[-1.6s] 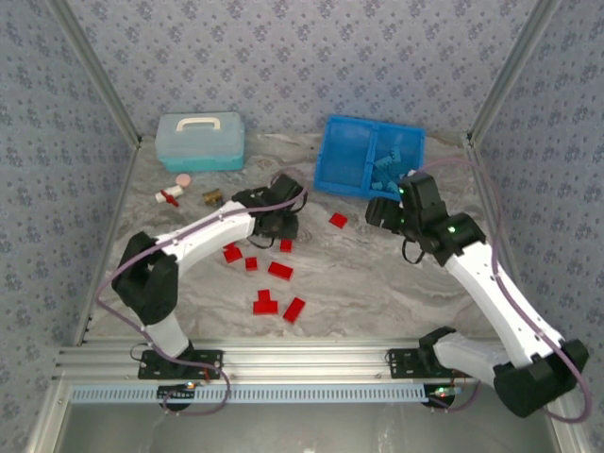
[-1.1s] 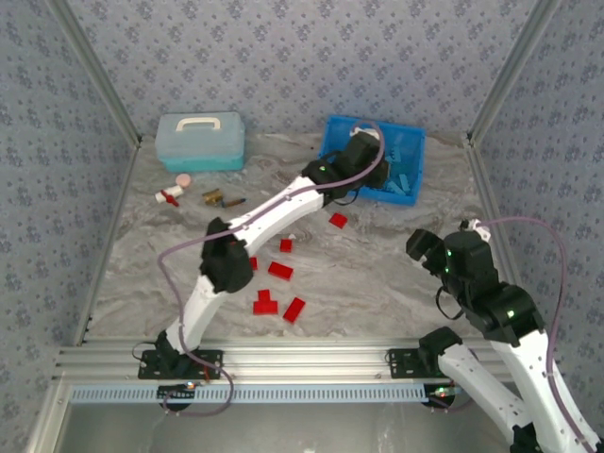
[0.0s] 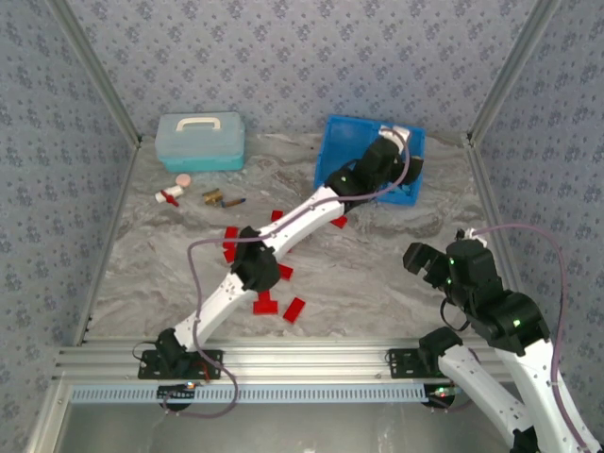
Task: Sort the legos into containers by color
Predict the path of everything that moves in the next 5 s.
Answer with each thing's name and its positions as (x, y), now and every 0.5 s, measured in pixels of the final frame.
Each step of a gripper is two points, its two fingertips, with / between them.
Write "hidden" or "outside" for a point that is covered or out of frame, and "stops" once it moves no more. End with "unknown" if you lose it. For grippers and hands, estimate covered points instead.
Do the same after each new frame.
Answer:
small red lego brick: (338, 220) (338, 220) (338, 220) (338, 220) (338, 220) (339, 198) (340, 171) stops
robot's left gripper: (389, 150)/(416, 159) (291, 167)/(328, 187) (236, 254)/(265, 277) (237, 259)/(265, 280) (235, 258)/(263, 279) (232, 255)/(261, 276) (230, 254)/(260, 273) (230, 243)/(266, 257) (249, 217)/(281, 219) (268, 209)/(288, 210) (275, 218)/(284, 218)
robot's right gripper: (413, 251)/(447, 268) (372, 237)/(408, 229) (342, 218)/(369, 205) (328, 228)/(348, 213) (333, 227)/(341, 220) (323, 153)/(333, 149) (338, 159)/(348, 158) (338, 155)/(355, 152) (373, 214)/(402, 213) (379, 241)/(411, 244) (380, 243)/(414, 247)

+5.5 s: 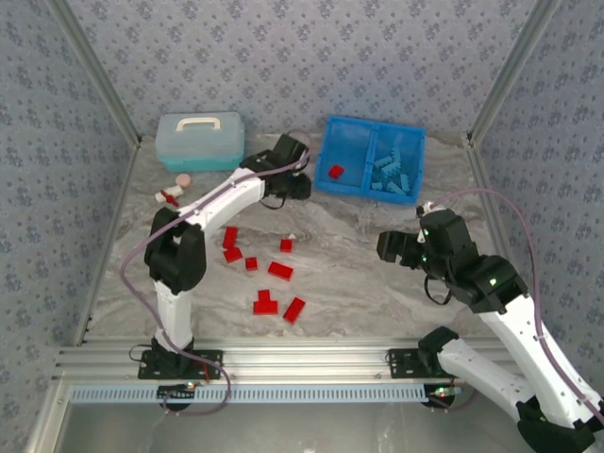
small red lego brick: (286, 245) (286, 245) (286, 245) (286, 245) (286, 245) (286, 245) hidden hidden hidden hidden (327, 176)
robot's left gripper: (295, 191)/(304, 192) (346, 128)/(356, 129) (340, 162)/(349, 164) (337, 144)/(359, 148) (287, 148)/(314, 150) (264, 243)/(288, 243) (275, 248)/(294, 249) (285, 240)/(294, 240) (322, 154)/(331, 154) (342, 150)/(351, 150) (337, 156)/(354, 158)

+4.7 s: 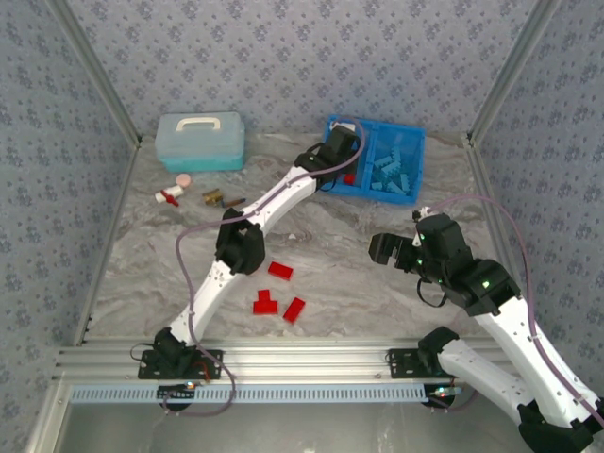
small red lego brick: hidden (251, 263) (251, 263) hidden hidden hidden hidden hidden hidden hidden (335, 180)
robot's left gripper: (342, 156)/(351, 157) (336, 148)/(353, 150) (280, 175)/(302, 175) (238, 264)/(261, 255) (238, 268)/(262, 264) (249, 264)/(258, 263) (274, 214)/(283, 213) (331, 156)/(340, 156) (334, 162)/(342, 163) (332, 159)/(351, 159) (296, 177)/(324, 178)
robot's right gripper: (376, 243)/(410, 251) (378, 244)/(412, 252) (378, 245)/(412, 253) (377, 247)/(410, 255) (377, 247)/(410, 255) (377, 247)/(410, 256) (377, 247)/(410, 255) (362, 240)/(394, 247) (360, 241)/(392, 244) (363, 243)/(395, 246) (368, 245)/(401, 248)

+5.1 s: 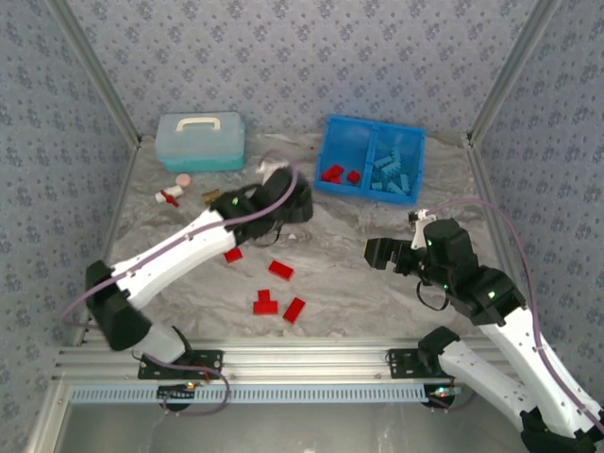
long red lego brick: (280, 270) (280, 270) (280, 270) (280, 271) hidden hidden hidden (352, 156) stops
robot's left gripper: (276, 205)/(304, 202) (266, 272)/(286, 249) (278, 278)/(292, 260) (277, 279)/(283, 271) (309, 195)/(320, 189) (338, 152)/(347, 151) (339, 153)/(355, 152) (332, 135)/(358, 133) (309, 192)/(339, 202) (288, 276)/(314, 293) (285, 303)/(301, 313)

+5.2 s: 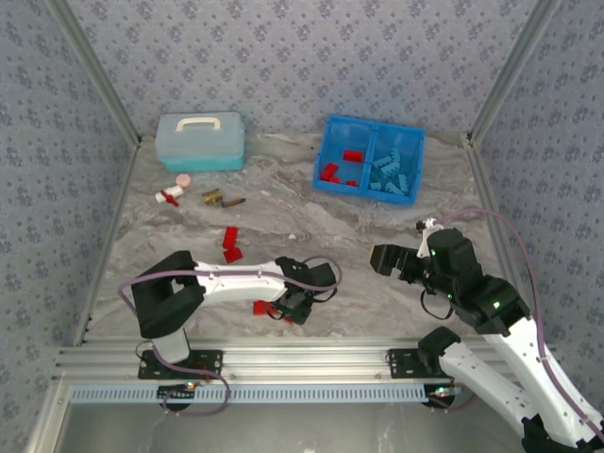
long red lego brick: (294, 310) hidden hidden hidden (349, 172) (354, 165) stops
robot's left gripper: (286, 309)/(296, 315) (303, 277)/(312, 282) (325, 179)/(334, 180) (345, 148)/(353, 149) (341, 157)/(356, 159) (330, 142)/(349, 146) (278, 247)/(305, 254) (238, 293)/(274, 293) (241, 309)/(276, 309) (254, 310)/(276, 309) (266, 280)/(288, 278)

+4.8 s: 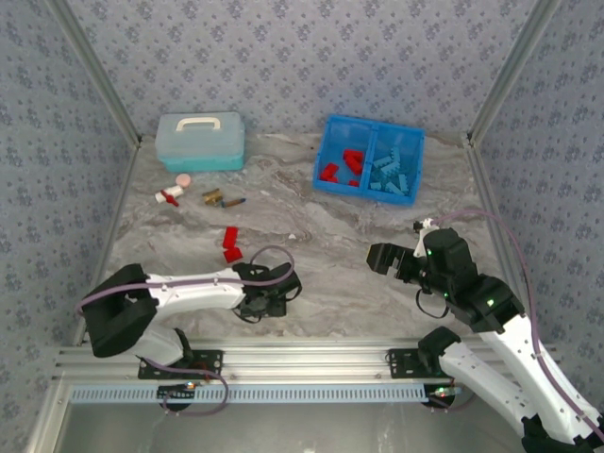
robot's left gripper: (254, 308)/(276, 307) (290, 207)/(313, 205) (329, 159)/(348, 156) (335, 154)/(363, 147) (319, 148)/(354, 148) (243, 270)/(276, 272) (245, 292)/(270, 291) (253, 298)/(268, 296) (264, 286)/(272, 285) (310, 182)/(318, 181) (343, 147)/(350, 147)

